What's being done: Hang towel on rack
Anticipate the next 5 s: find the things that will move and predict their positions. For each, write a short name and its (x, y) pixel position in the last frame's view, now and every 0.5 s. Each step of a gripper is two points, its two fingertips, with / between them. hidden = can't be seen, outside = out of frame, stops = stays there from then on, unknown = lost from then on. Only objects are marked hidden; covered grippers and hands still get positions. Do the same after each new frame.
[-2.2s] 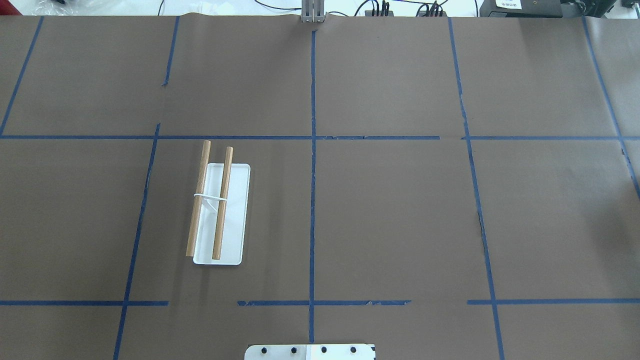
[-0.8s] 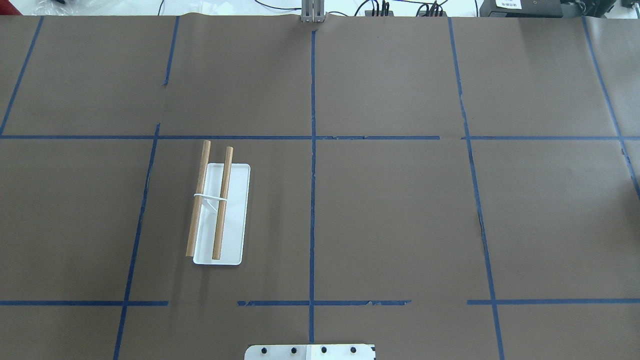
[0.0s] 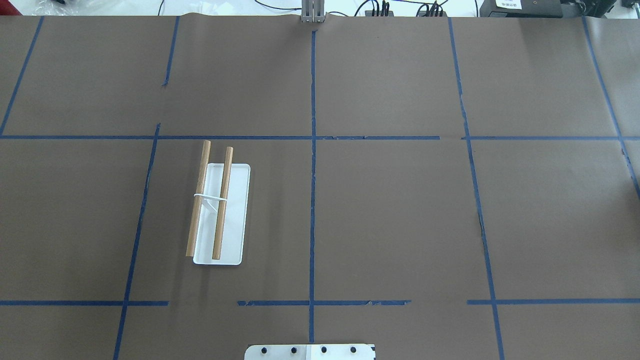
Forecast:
purple towel: hidden hidden (633, 176) (619, 152) (555, 122) (476, 105) (420, 121) (377, 145) (343, 168) (323, 185) (315, 189)
robot's left gripper: outside outside outside outside outside (45, 47)/(78, 55) (158, 80)/(194, 70) (220, 112)/(258, 91) (259, 135)/(296, 111) (280, 156)/(318, 132) (291, 167)/(327, 145)
robot's right gripper: outside outside outside outside (564, 88)/(564, 88) (492, 77)/(492, 77) (426, 98)/(426, 98) (373, 127)/(373, 127) (337, 154)/(337, 153) (321, 165)/(321, 164) (317, 165)/(317, 164)

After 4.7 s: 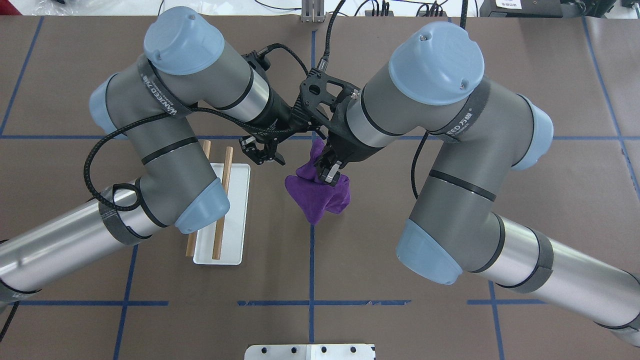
purple towel: (317, 189) (314, 189) (316, 189) (308, 188) (296, 188) (275, 185) (239, 176) (224, 171) (222, 170) (228, 172) (230, 172)
robot's left gripper: (287, 162)/(324, 139) (296, 167)/(327, 149) (314, 160)/(315, 159) (309, 155)/(310, 155) (286, 150)/(287, 149) (240, 140)/(241, 140) (178, 137)/(179, 137) (152, 147)/(153, 147) (146, 151)/(151, 151) (111, 149)/(140, 151) outside/(24, 136)
robot's right gripper: (319, 165)/(319, 165) (316, 164)/(316, 164) (317, 164)/(317, 164) (322, 169)/(323, 166) (355, 183)/(371, 155) (439, 149)/(465, 123) (550, 110)/(574, 86) (612, 112)/(635, 89) (627, 113)/outside outside outside

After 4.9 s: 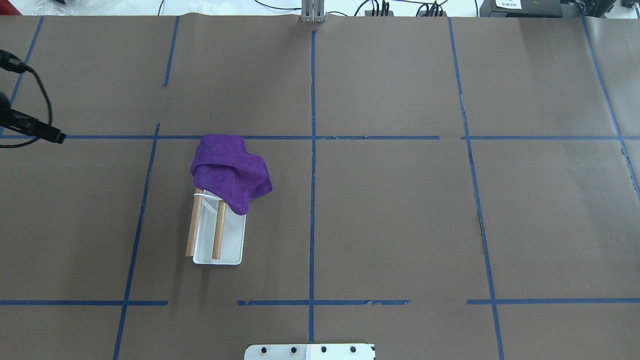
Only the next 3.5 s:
robot's left gripper: (31, 128)/(67, 142) outside outside outside stops

